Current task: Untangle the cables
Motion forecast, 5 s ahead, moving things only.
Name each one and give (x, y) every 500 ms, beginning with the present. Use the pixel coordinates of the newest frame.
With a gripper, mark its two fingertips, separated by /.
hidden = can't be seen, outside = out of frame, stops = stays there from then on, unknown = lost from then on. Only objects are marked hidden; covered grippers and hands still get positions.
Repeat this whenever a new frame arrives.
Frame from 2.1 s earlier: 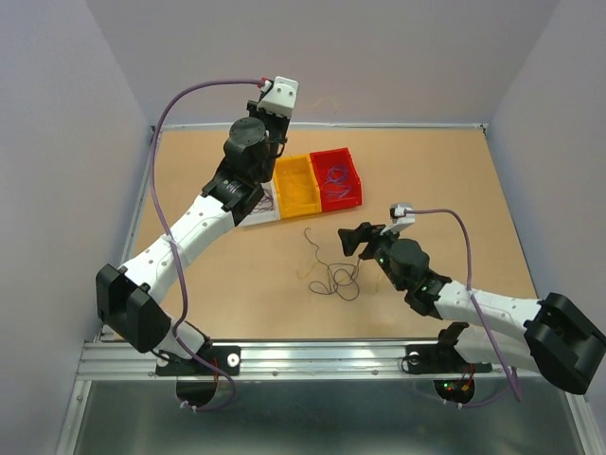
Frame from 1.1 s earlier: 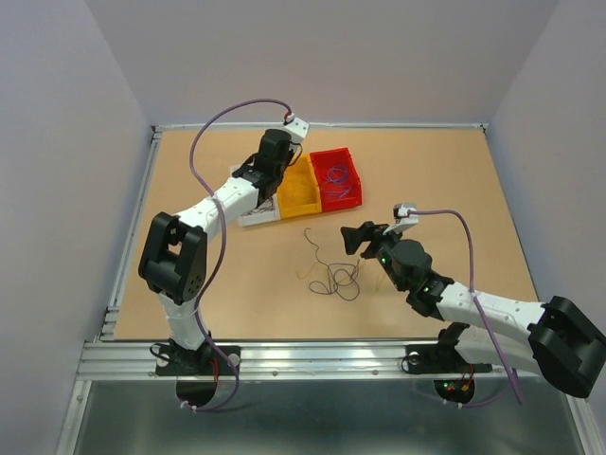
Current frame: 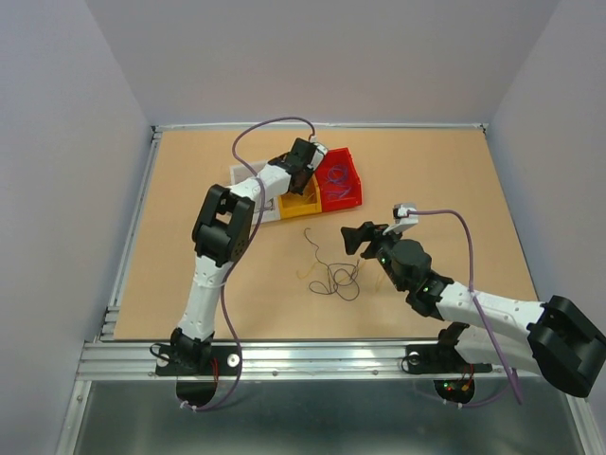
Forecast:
thin yellow cable: (302, 193) (290, 196) stops
thin yellow cable: (343, 271) (343, 271) (343, 271) (343, 271) (343, 271) (343, 271) (348, 271) (351, 270) (345, 265) (331, 258) (323, 197)
joined white, yellow and red bins: (296, 187) (285, 191) stops
robot's left gripper: (294, 189)/(294, 189) (274, 174)/(290, 182) (276, 170)/(292, 180) (324, 220)/(331, 252) (324, 241)/(326, 266) (326, 243)/(327, 266) (330, 255)/(326, 277) (323, 270)/(322, 274) (326, 277)/(326, 277) (340, 234)/(340, 234) (311, 142)/(311, 142)
robot's right gripper: (343, 226)/(366, 225) (343, 225)/(367, 224) (343, 225)/(367, 224) (372, 215)/(395, 217) (379, 217)/(402, 221) (377, 218)/(400, 221) (376, 219)/(399, 222) (375, 219)/(398, 223) (373, 220)/(397, 222) (327, 260)/(341, 242) (317, 267)/(329, 250)

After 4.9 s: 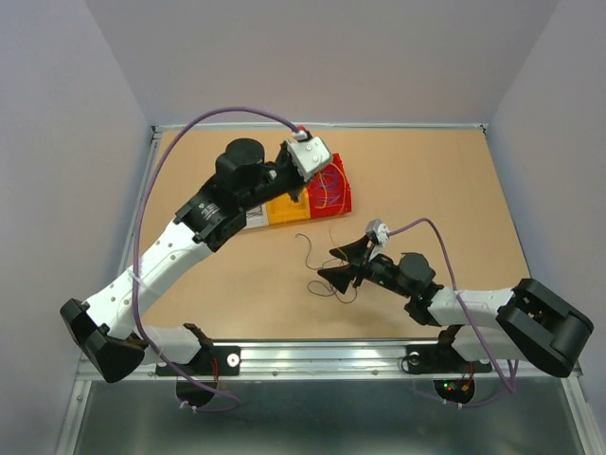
thin yellow cable: (332, 205) (286, 167) (280, 159) (285, 158) (288, 149) (258, 132) (277, 171) (276, 166) (285, 179) (289, 193) (285, 195)
thin dark cable: (327, 274) (309, 246) (305, 241) (304, 241) (314, 243) (350, 249) (359, 248) (359, 248) (358, 248) (356, 249) (350, 249)
robot's left gripper: (325, 165)/(325, 165) (250, 105)/(250, 105) (264, 122)/(264, 122) (271, 124)/(271, 124) (250, 93)/(250, 93) (222, 86)/(222, 86) (253, 123)/(253, 123) (254, 117)/(254, 117) (266, 139)/(266, 139) (279, 192)/(279, 192) (277, 179)/(287, 185)
robot's right gripper: (317, 270)/(328, 251) (328, 243)/(333, 240) (319, 246)/(341, 235) (293, 224)/(316, 210) (315, 221)/(315, 221) (372, 238)/(372, 238) (381, 238)/(381, 238) (380, 239)/(380, 239) (379, 240)/(379, 240) (378, 240)/(378, 240) (371, 246)/(371, 246)

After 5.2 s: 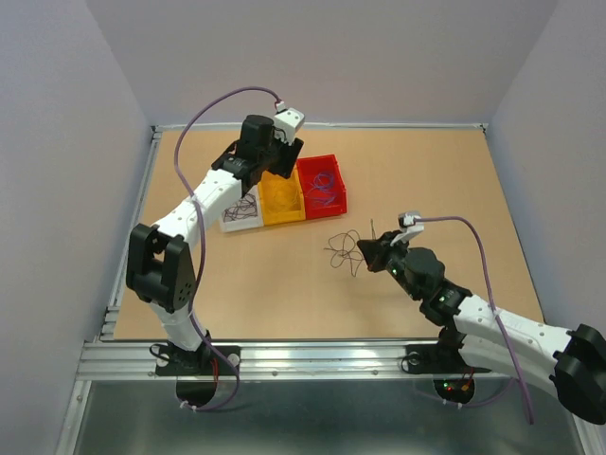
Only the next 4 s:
thin yellow cable: (284, 197) (284, 197) (284, 197) (284, 197) hidden hidden (303, 192) hidden hidden
thin yellow cable: (283, 196) (283, 196) (283, 196) (283, 196) hidden hidden (302, 191) hidden hidden
thin dark cable: (347, 249) (281, 217) (243, 188) (233, 169) (235, 176) (242, 202) (257, 211) (265, 215) (265, 215)
joined white, yellow and red bins: (280, 192) (280, 192) (280, 192) (280, 192) (280, 192) (283, 193) (295, 193) (301, 193) (301, 193)
robot's left gripper: (277, 155)/(295, 165) (210, 151)/(239, 158) (150, 157)/(180, 153) (160, 158)/(188, 156) (166, 157)/(194, 157) (170, 158)/(198, 157) (171, 159)/(199, 158) (173, 158)/(203, 157) (176, 160)/(206, 161)
robot's right gripper: (358, 240)/(358, 240) (288, 187)/(288, 187) (239, 153)/(239, 153) (232, 132)/(232, 132) (237, 137)/(237, 137) (236, 205)/(236, 205) (257, 214)/(257, 214) (257, 212)/(268, 207) (287, 200)/(316, 188)

